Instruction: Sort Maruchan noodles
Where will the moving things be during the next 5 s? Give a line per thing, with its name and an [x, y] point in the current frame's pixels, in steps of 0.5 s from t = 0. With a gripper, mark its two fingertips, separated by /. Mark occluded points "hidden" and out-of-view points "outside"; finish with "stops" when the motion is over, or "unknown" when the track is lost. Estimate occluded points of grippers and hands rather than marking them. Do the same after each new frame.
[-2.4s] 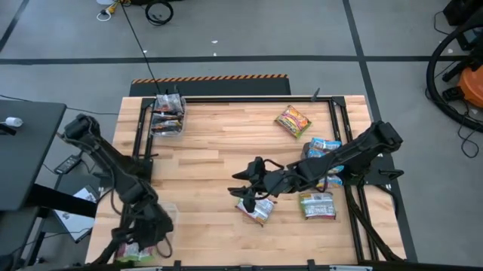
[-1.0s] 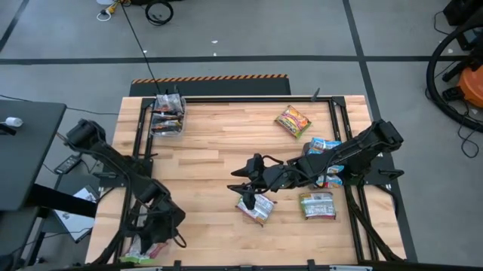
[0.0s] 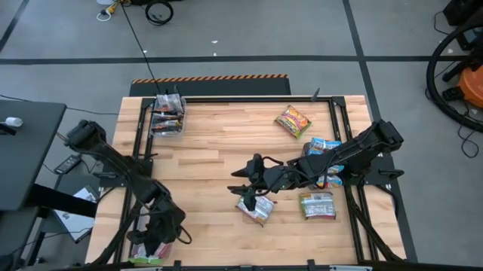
green and pink noodle packet: [150, 251] [154, 244] [158, 239] [158, 239] [158, 240] [157, 241] [156, 243] [156, 244] [156, 244] [155, 245] [147, 241]
robot's left gripper: [151, 256]/[147, 257] [149, 249]/[145, 252] [159, 215]/[160, 223] [153, 228]/[158, 232] [158, 224]/[164, 227] [154, 222]/[164, 225] [157, 224]/[163, 226] [161, 231]/[162, 231] [152, 240]/[161, 243] [152, 247]/[159, 250] [147, 245]/[147, 245]
robot's right gripper: [228, 188]/[232, 175] [237, 182]/[242, 169] [238, 182]/[242, 169] [238, 181]/[243, 168] [240, 185]/[242, 172] [261, 200]/[257, 186] [265, 201]/[260, 188] [267, 200]/[263, 187] [267, 200]/[263, 187] [269, 200]/[264, 187] [266, 197]/[262, 184]

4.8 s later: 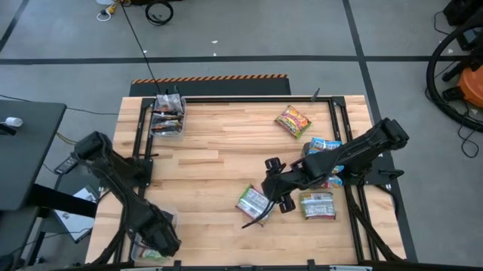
green and pink noodle packet: [155, 245] [136, 236] [154, 233] [169, 228] [146, 222] [142, 230] [148, 249] [142, 259] stops
robot's left gripper: [154, 248]/[154, 249] [129, 236]/[130, 236] [148, 236]/[149, 236] [163, 230]/[164, 230] [141, 223]/[141, 224] [139, 232]/[139, 232] [143, 250]/[143, 250] [139, 260]/[140, 261] [138, 260]/[141, 262] [136, 259]/[142, 265] [133, 259]/[139, 265]
robot's right gripper: [269, 196]/[265, 183] [257, 205]/[253, 191] [256, 208]/[254, 194] [253, 213]/[250, 198] [243, 206]/[242, 190] [243, 200]/[244, 185] [248, 207]/[246, 191] stops

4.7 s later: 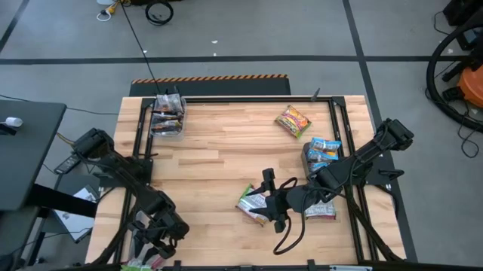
green and pink noodle packet: [255, 205] [255, 205] [255, 205] [256, 205] [260, 209] [260, 209] [262, 210] [263, 209] [242, 206] [188, 211] [150, 215]
robot's left gripper: [135, 259]/[142, 265] [140, 262]/[147, 267] [219, 219]/[223, 222] [235, 192]/[241, 195] [243, 201]/[246, 203] [244, 203]/[248, 205] [248, 206]/[255, 209] [254, 204]/[255, 205] [240, 195]/[240, 195] [179, 203]/[179, 203] [144, 203]/[144, 203]
robot's right gripper: [250, 211]/[246, 196] [248, 208]/[245, 193] [268, 197]/[265, 182] [288, 195]/[287, 182] [285, 191]/[285, 178] [284, 191]/[285, 178] [283, 190]/[285, 177] [283, 188]/[283, 176] [285, 195]/[284, 182] [266, 198]/[266, 183] [230, 202]/[234, 189]

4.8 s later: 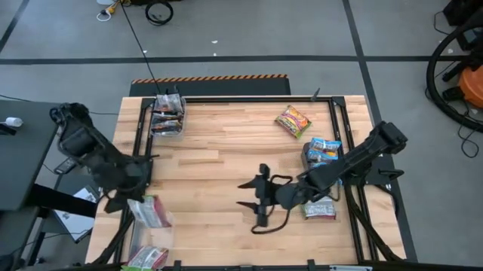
green and pink noodle packet: [149, 212] [152, 218] stops
green and pink noodle packet: [318, 205] [318, 205] [318, 205] [318, 205] [318, 205] [318, 205] [318, 205] [296, 201] [270, 196] stops
robot's left gripper: [144, 201]/[144, 201] [145, 213]/[145, 214] [152, 215]/[152, 216] [150, 205]/[150, 209] [145, 202]/[145, 209] [189, 198]/[189, 207] [205, 192]/[206, 202] [213, 198]/[213, 207] [221, 197]/[226, 205] [239, 197]/[245, 196] [250, 199]/[257, 196]
robot's right gripper: [238, 202]/[240, 187] [229, 207]/[232, 195] [228, 208]/[230, 195] [233, 211]/[234, 198] [247, 213]/[247, 200] [305, 223]/[305, 210] [325, 221]/[318, 210] [309, 218]/[301, 208] [275, 203]/[271, 191] [285, 207]/[281, 195] [288, 209]/[284, 197]

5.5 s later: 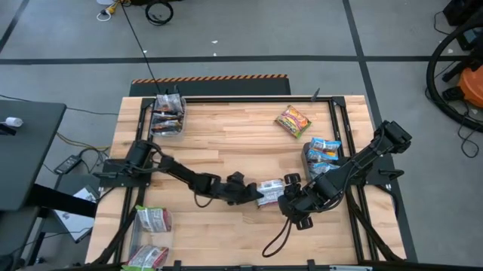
green and pink noodle packet: [269, 193] [271, 192] [277, 187] [279, 187] [279, 188] [276, 186] [274, 185] [272, 184] [271, 184] [248, 193] [196, 215]
robot's left gripper: [254, 200]/[262, 197] [259, 195]/[268, 191] [263, 191]/[268, 189] [263, 194]/[270, 192] [263, 193]/[271, 192] [266, 187]/[275, 184] [264, 187]/[273, 186] [262, 188]/[271, 186] [265, 183]/[270, 183] [251, 179]/[256, 181] [195, 201]/[195, 208]
robot's right gripper: [288, 210]/[285, 198] [297, 205]/[293, 194] [302, 210]/[299, 199] [303, 207]/[300, 197] [297, 194]/[292, 186] [289, 195]/[284, 186] [287, 192]/[283, 184] [285, 194]/[280, 185] [285, 190]/[281, 182] [293, 175]/[290, 166] [283, 186]/[282, 175]

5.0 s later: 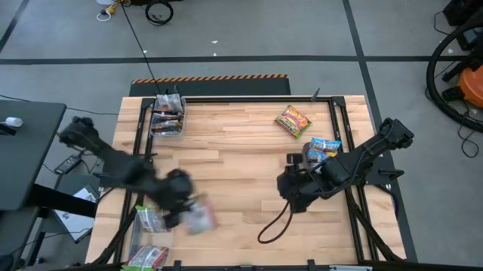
green and pink noodle packet: [196, 215] [152, 224] [152, 229] [152, 230] stops
orange and green noodle packet: [294, 121] [294, 121] [294, 121] [293, 121] [292, 122] [291, 122] [287, 121] [284, 120] [282, 119] [275, 122] [272, 123]
robot's left gripper: [195, 201]/[195, 208] [148, 214]/[147, 221] [149, 220]/[148, 230] [150, 206]/[149, 222] [190, 138]/[196, 153] [210, 113]/[218, 124] [222, 115]/[228, 125] [225, 115]/[229, 123] [224, 113]/[227, 122] [222, 108]/[225, 115] [221, 107]/[223, 113]
robot's right gripper: [283, 186]/[282, 175] [252, 199]/[253, 187] [248, 210]/[252, 199] [270, 162]/[276, 155] [291, 130]/[300, 120] [294, 135]/[302, 125] [282, 122]/[287, 110] [280, 115]/[288, 108] [274, 110]/[286, 108] [270, 111]/[275, 110] [266, 104]/[266, 104]

